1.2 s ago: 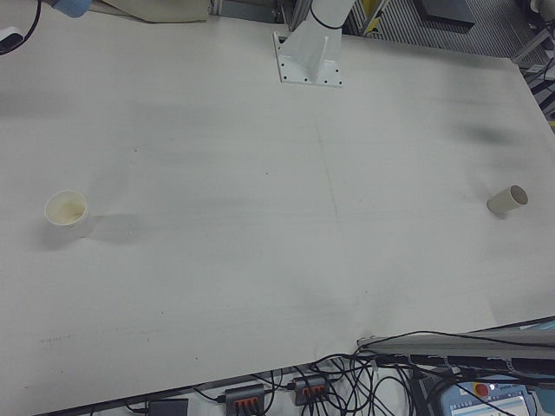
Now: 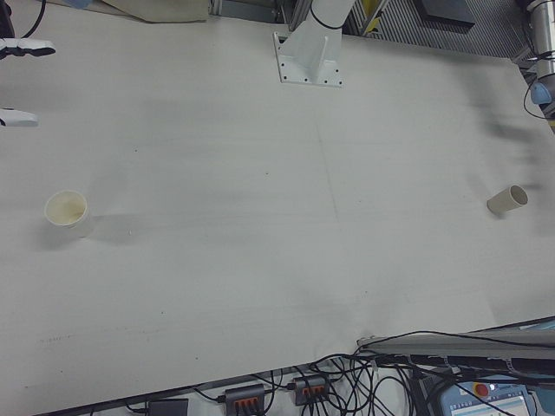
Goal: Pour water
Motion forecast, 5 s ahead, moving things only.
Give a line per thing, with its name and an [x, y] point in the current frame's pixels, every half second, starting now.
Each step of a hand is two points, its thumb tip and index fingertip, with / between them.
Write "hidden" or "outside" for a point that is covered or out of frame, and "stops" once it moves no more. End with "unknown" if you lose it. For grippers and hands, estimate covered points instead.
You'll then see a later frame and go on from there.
left robot hand: [55, 49]/[38, 120] [62, 49]/[47, 118] [70, 49]/[55, 116] [75, 48]/[61, 114] [77, 48]/[63, 111] [77, 47]/[63, 110] [77, 47]/[62, 109] [76, 47]/[61, 108] [36, 92]/[24, 155] [15, 135]/[3, 198] [28, 159]/[9, 221]
right robot hand: outside outside outside [514, 177]/[544, 226] [504, 180]/[533, 230] [501, 184]/[526, 225] [500, 189]/[520, 218] [500, 194]/[514, 210] [500, 194]/[513, 206] [500, 190]/[513, 203] [498, 187]/[512, 199]

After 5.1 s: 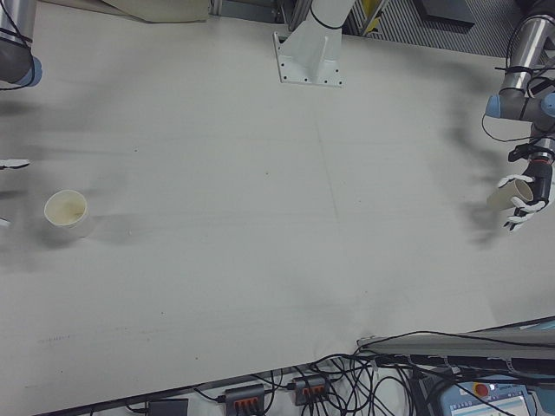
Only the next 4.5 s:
stack of white paper cups: [69, 214] [94, 215] [118, 215] [147, 205] [185, 179] [256, 144] [398, 116] [419, 120] [423, 128] [425, 134]
beige paper cup: [510, 195] [512, 194] [514, 192] [515, 188] [515, 179] [480, 180] [447, 179] [443, 176] [443, 173] [443, 172]
left robot hand: [29, 162]/[10, 224] [65, 176]/[60, 225] [101, 190]/[111, 227] [136, 186]/[155, 216] [171, 158]/[189, 185] [239, 116]/[260, 144] [395, 78]/[450, 112] [421, 85]/[473, 112] [427, 97]/[470, 117] [431, 106]/[468, 120]
right robot hand: [498, 186]/[512, 198] [500, 185]/[514, 197] [502, 184]/[517, 196] [503, 179]/[519, 191] [503, 168]/[519, 180] [466, 169]/[478, 182] [435, 167]/[442, 179] [431, 164]/[438, 175] [430, 161]/[438, 171] [430, 159]/[438, 168]

